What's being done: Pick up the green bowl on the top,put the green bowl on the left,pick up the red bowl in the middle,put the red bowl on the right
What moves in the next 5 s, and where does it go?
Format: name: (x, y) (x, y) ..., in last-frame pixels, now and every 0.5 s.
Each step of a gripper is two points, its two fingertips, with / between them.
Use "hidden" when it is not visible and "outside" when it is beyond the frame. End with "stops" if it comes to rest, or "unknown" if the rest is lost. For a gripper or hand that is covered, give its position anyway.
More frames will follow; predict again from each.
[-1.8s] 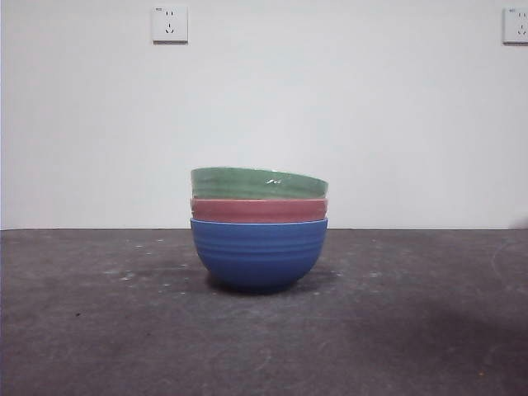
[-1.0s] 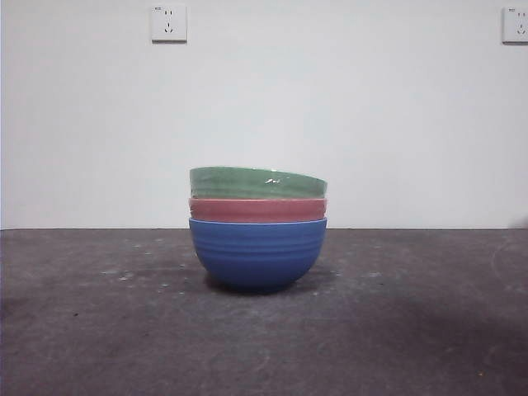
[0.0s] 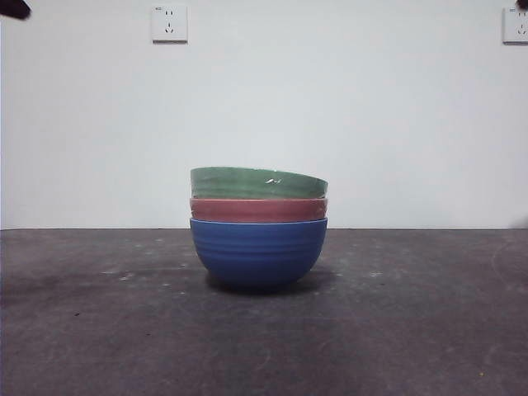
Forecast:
green bowl: (258, 205) (258, 205) (258, 205) (258, 205) (256, 198) (246, 153) (133, 63) (80, 217) (82, 269) stops
left gripper: (29, 13)/(23, 17) (90, 33)/(84, 36) (225, 69)/(205, 83) (268, 149)/(250, 154) (269, 187)/(262, 181) (267, 135)/(260, 129) (172, 35)/(166, 31) (124, 196)/(118, 190) (136, 235)/(105, 232) outside outside
right gripper: (520, 7)/(526, 28) (492, 42)/(524, 63) (486, 50)/(524, 71) (486, 50)/(524, 71) (488, 54)/(526, 74) (488, 54)/(526, 74) (488, 54)/(525, 74) (488, 54)/(525, 74) (464, 23)/(498, 49) (325, 6)/(356, 35) (226, 153)/(260, 161)

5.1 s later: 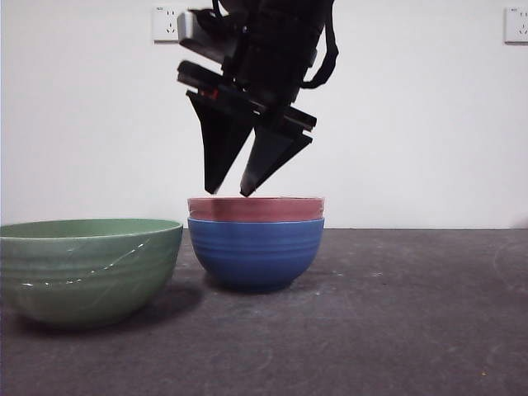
red bowl: (255, 232) (255, 232) (266, 230) (287, 151) (461, 134) (431, 253) (431, 269) stops
right gripper: (210, 192)/(245, 195) (217, 205)/(232, 202) (219, 209)/(227, 203) (242, 117)/(249, 112) (410, 98)/(417, 92) (355, 181)/(368, 178) (312, 50)/(352, 62) outside outside outside outside

